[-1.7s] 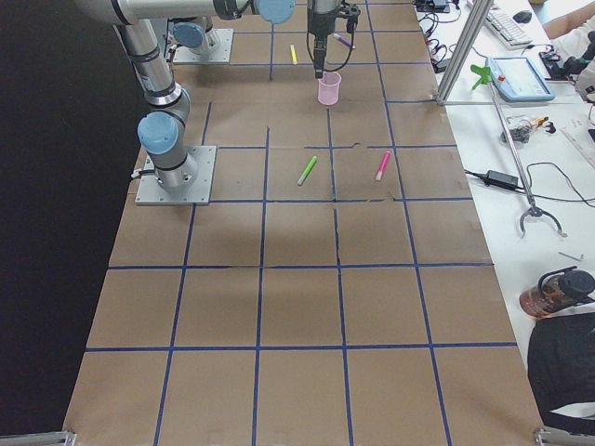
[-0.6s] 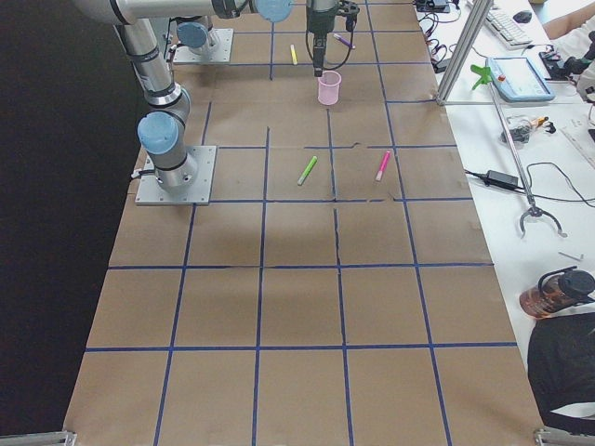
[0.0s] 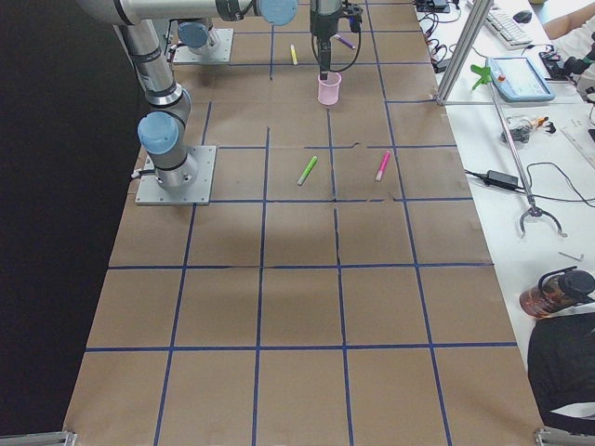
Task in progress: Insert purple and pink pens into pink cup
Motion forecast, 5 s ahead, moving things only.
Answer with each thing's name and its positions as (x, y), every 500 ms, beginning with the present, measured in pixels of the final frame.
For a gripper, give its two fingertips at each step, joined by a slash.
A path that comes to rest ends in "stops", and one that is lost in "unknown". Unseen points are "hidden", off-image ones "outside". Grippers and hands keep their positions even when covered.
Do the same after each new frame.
robot's left gripper: outside (336, 8)/(329, 21) (347, 21)/(338, 33) (356, 29)/(345, 39) (351, 34)/(340, 42) (352, 39)/(340, 45) (350, 42)/(342, 46) (349, 43)/(346, 44) (353, 36)/(350, 37) stops
robot's right gripper: (322, 62)/(324, 80) (332, 83)/(349, 98) (359, 96)/(384, 108) (385, 109)/(412, 118) (380, 130)/(406, 138) (374, 149)/(398, 158) (373, 158)/(396, 166) (374, 161)/(397, 169) (379, 157)/(402, 162) stops

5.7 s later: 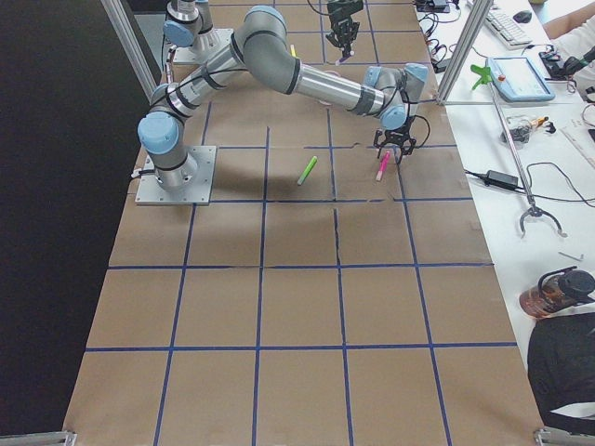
pink pen: (383, 165) (386, 165) (389, 165) (390, 150) (390, 129) (386, 107) (359, 81) (341, 67) (326, 58) (312, 50) (321, 40)
purple pen: (344, 58) (340, 65) (337, 72) (334, 78) (331, 84) (329, 88) stops
robot's left gripper: (349, 56)/(346, 57) (344, 67)/(341, 69) (339, 72)/(336, 73) (338, 75)/(335, 77) (343, 70)/(331, 76) (339, 51)/(324, 59) (329, 22)/(316, 28) (325, 4)/(313, 10) outside outside outside
robot's right gripper: (378, 158)/(399, 163) (385, 162)/(393, 164) (388, 162)/(392, 163) (392, 158)/(396, 159) (396, 129)/(400, 129) (386, 100)/(391, 100) (361, 73)/(366, 73) (317, 61)/(322, 62) (295, 64)/(299, 64) (307, 41)/(312, 42) (322, 26)/(326, 27)

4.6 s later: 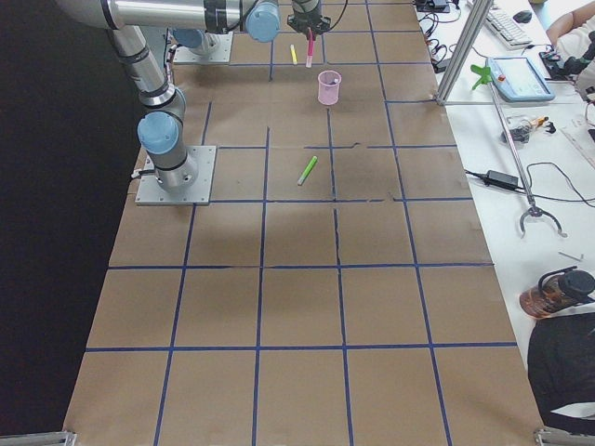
pink pen: (310, 48) (323, 39) (329, 48) (328, 63) (325, 79) (328, 80) stops
robot's right gripper: (310, 38)/(314, 39) (324, 26)/(328, 26) (329, 37)/(333, 38) (329, 55)/(333, 56) (325, 61)/(331, 62) (324, 40)/(345, 47) (328, 42)/(347, 55) (321, 58)/(332, 76) (312, 60)/(312, 80) (314, 54)/(310, 73) (314, 56)/(310, 75)

